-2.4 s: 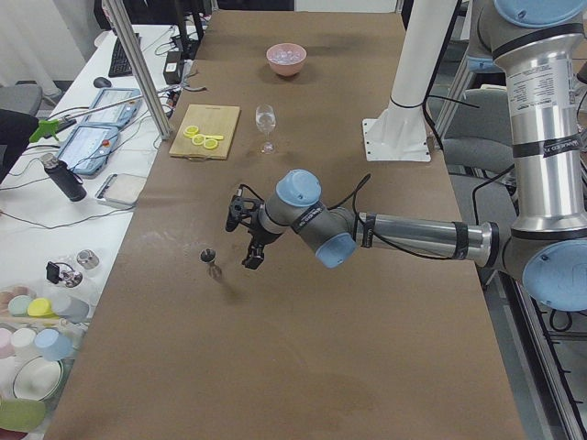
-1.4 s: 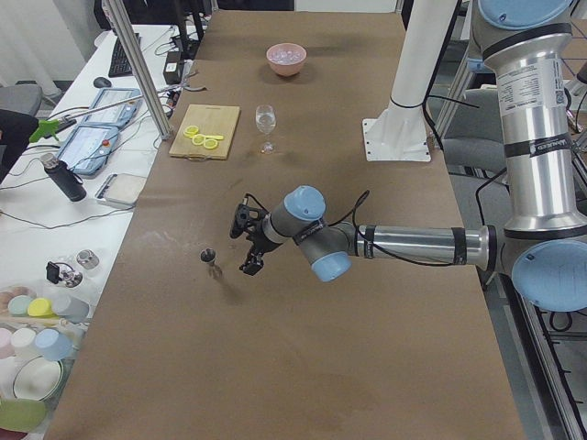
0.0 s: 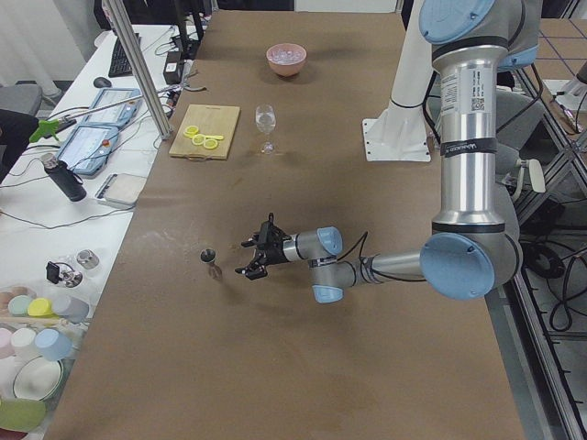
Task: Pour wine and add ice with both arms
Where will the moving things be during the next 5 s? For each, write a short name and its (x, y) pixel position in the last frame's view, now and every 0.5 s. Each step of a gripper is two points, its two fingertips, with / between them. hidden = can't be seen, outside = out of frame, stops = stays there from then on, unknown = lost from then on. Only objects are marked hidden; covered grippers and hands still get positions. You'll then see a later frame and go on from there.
steel jigger: (211, 263) (211, 263) (211, 263) (211, 263) (211, 263) (211, 263) (211, 263) (211, 263) (209, 262) (208, 261) (199, 255)
robot's left gripper: (236, 271)/(242, 247) (238, 271)/(244, 248) (240, 270)/(247, 248) (234, 277)/(241, 254) (223, 279)/(229, 256) (213, 277)/(219, 255) (205, 274)/(211, 253) (202, 274)/(207, 258) (200, 269)/(203, 259) (199, 269)/(202, 262) (197, 265)/(198, 261)
robot's right gripper: outside (277, 9)/(283, 3) (275, 19)/(282, 13) (272, 25)/(280, 19) (269, 35)/(277, 28) (267, 43)/(275, 36) (266, 49)/(274, 42) (269, 50)/(277, 44) (275, 55)/(283, 49) (276, 61)/(283, 53) (277, 62)/(283, 55)

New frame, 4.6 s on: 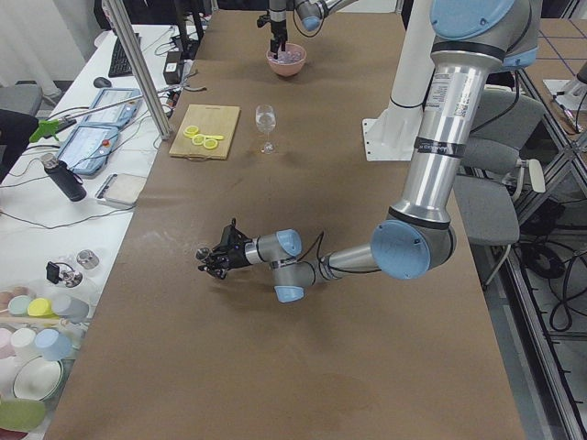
steel jigger: (207, 260) (198, 255) (185, 221) (171, 183) (184, 156) (198, 128) (238, 102) (247, 102) (255, 100) (259, 105) (262, 111)
ice cube: (280, 56) (280, 56) (279, 57) (279, 58) (278, 54) (278, 49) (277, 41) (277, 37) (273, 36) (277, 37) (281, 38)
robot's left gripper: (199, 269)/(201, 262) (195, 264)/(196, 259) (175, 239)/(177, 234) (163, 192)/(165, 188) (168, 151)/(171, 148) (199, 117)/(200, 116) (229, 108)/(230, 107) (237, 107)/(238, 106) (244, 105)/(245, 106) (250, 108)/(251, 109) (251, 115)/(251, 116)
robot's right gripper: (276, 61)/(283, 54) (277, 62)/(283, 55) (279, 62)/(282, 58) (279, 62)/(281, 59) (278, 57)/(280, 55) (278, 50)/(281, 48) (277, 43)/(280, 41) (274, 39)/(277, 36) (272, 39)/(275, 36) (276, 41)/(278, 38) (281, 41)/(283, 38)

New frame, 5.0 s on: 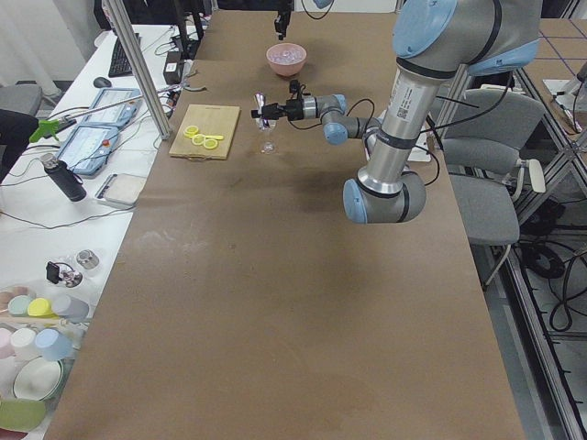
steel jigger: (262, 111) (262, 109) (262, 107) (262, 104) (259, 103) (251, 103) (237, 130) (220, 166) (208, 201) (213, 230) (219, 252)
ice cube: (281, 38) (284, 37) (285, 38) (286, 39) (287, 41) (288, 46) (288, 51) (287, 58) (287, 64) (285, 69) (281, 75)
robot's left gripper: (251, 114)/(251, 116) (251, 113)/(251, 115) (251, 109)/(251, 111) (251, 107)/(251, 110) (250, 104)/(250, 106) (242, 105)/(242, 106) (217, 136)/(219, 136) (203, 175)/(205, 174) (196, 213)/(199, 210) (209, 251)/(211, 246) (217, 272)/(218, 267)
robot's right gripper: (281, 41)/(283, 38) (284, 41)/(286, 38) (284, 40)/(287, 37) (285, 41)/(288, 38) (286, 44)/(289, 41) (287, 49)/(290, 47) (289, 56)/(292, 53) (290, 61)/(293, 58) (286, 69)/(290, 66) (284, 73)/(287, 69) (283, 73)/(283, 69)

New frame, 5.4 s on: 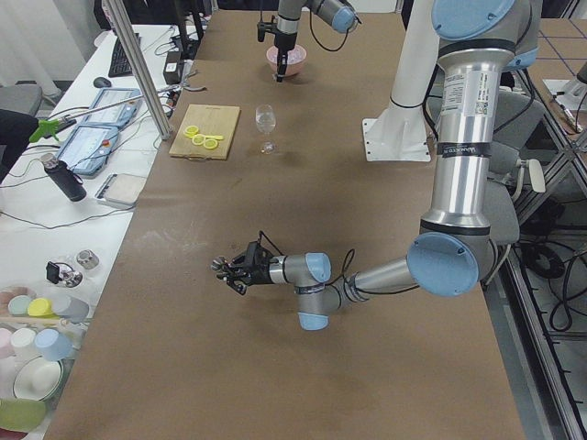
steel jigger: (225, 270) (221, 274) (217, 279) (215, 281) (213, 281) (210, 280) (208, 278) (206, 275) (205, 275) (206, 277) (210, 276)
ice cube: (279, 80) (272, 90) (266, 100) (263, 106) (263, 108) (264, 111) (264, 116) (265, 121) stops
robot's left gripper: (218, 277)/(220, 271) (213, 278)/(214, 272) (210, 281)/(211, 275) (208, 288)/(209, 282) (206, 288)/(207, 282) (209, 286)/(209, 280) (205, 286)/(206, 280) stops
robot's right gripper: (279, 83)/(279, 79) (269, 99)/(269, 94) (263, 106)/(262, 102) (261, 109)/(261, 105) (262, 110)/(261, 103) (261, 100)/(260, 90) (254, 61)/(254, 49) (251, 29)/(253, 19) (256, 20)/(259, 10) (265, 22)/(268, 12) (271, 24)/(274, 14)

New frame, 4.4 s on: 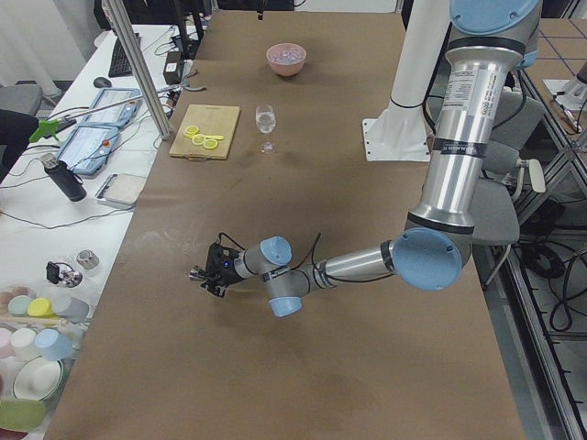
steel jigger: (205, 277) (209, 276) (213, 275) (216, 274) (218, 274) (220, 274) (221, 278) (217, 282) (213, 285) stops
robot's left gripper: (203, 285)/(204, 280) (202, 287)/(203, 282) (207, 282)/(208, 277) (212, 283)/(214, 278) (214, 283)/(215, 278) (216, 283)/(217, 278) (217, 287)/(218, 282) (218, 291)/(219, 284) (218, 293)/(220, 283) (222, 282)/(224, 272) (226, 279)/(230, 265)

